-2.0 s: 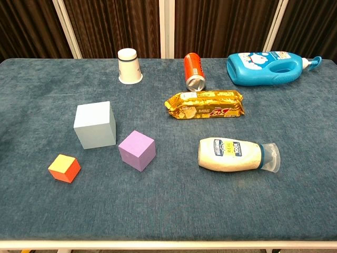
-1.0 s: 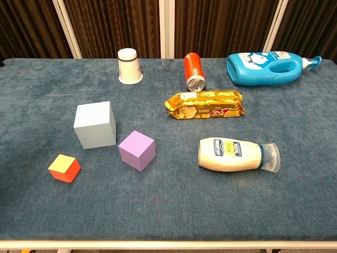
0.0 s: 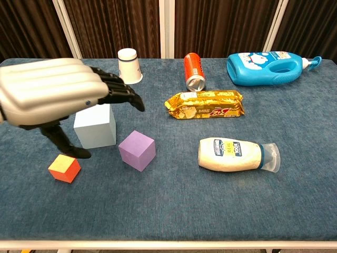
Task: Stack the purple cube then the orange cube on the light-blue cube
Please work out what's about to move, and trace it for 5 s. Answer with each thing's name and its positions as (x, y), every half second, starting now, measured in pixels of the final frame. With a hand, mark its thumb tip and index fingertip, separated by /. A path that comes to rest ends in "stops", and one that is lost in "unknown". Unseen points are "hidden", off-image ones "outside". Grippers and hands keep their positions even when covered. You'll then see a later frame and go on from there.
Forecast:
purple cube: (137, 150) (137, 150) (137, 150) (137, 150) (137, 151) (141, 151) (135, 109) (96, 91) (81, 95) (86, 100) (92, 104)
five-fingered robot hand: (90, 155)/(143, 110) (118, 162)/(165, 130) (125, 159)/(167, 132) (127, 161)/(165, 138) (125, 162)/(162, 138) (132, 160)/(167, 136) (128, 118)/(160, 89) (93, 98)/(116, 69) (79, 101)/(98, 73) (85, 106)/(102, 79) (90, 110)/(109, 83)

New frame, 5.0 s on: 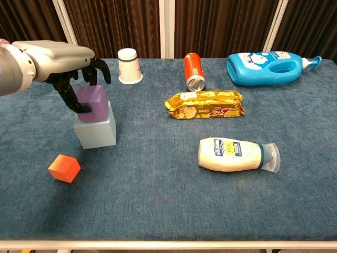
orange cube: (64, 168) (64, 168) (64, 168) (64, 168) (64, 168) (64, 168) (64, 168) (64, 168) (64, 168) (48, 158) (6, 100)
five-fingered robot hand: (90, 110)/(109, 83) (93, 113)/(111, 86) (80, 108)/(105, 65) (26, 113)/(42, 70) (2, 154)/(28, 114) (41, 180)/(67, 141) (54, 181)/(77, 147) (58, 178)/(79, 149) (62, 178)/(79, 154) (47, 167)/(61, 144) (6, 108)/(13, 85)

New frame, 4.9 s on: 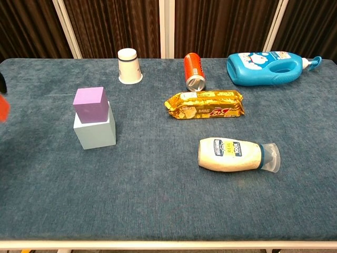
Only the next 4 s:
orange cube: (0, 108) (32, 71) (62, 73) (75, 83) (86, 82) (85, 88) stops
five-fingered robot hand: (0, 116)/(4, 93) (32, 77)/(46, 56) (64, 79)/(76, 60) (77, 87)/(88, 70) (88, 87)/(99, 69) (87, 93)/(99, 75) (86, 96)/(103, 73) (61, 105)/(90, 51) (0, 103)/(16, 53)

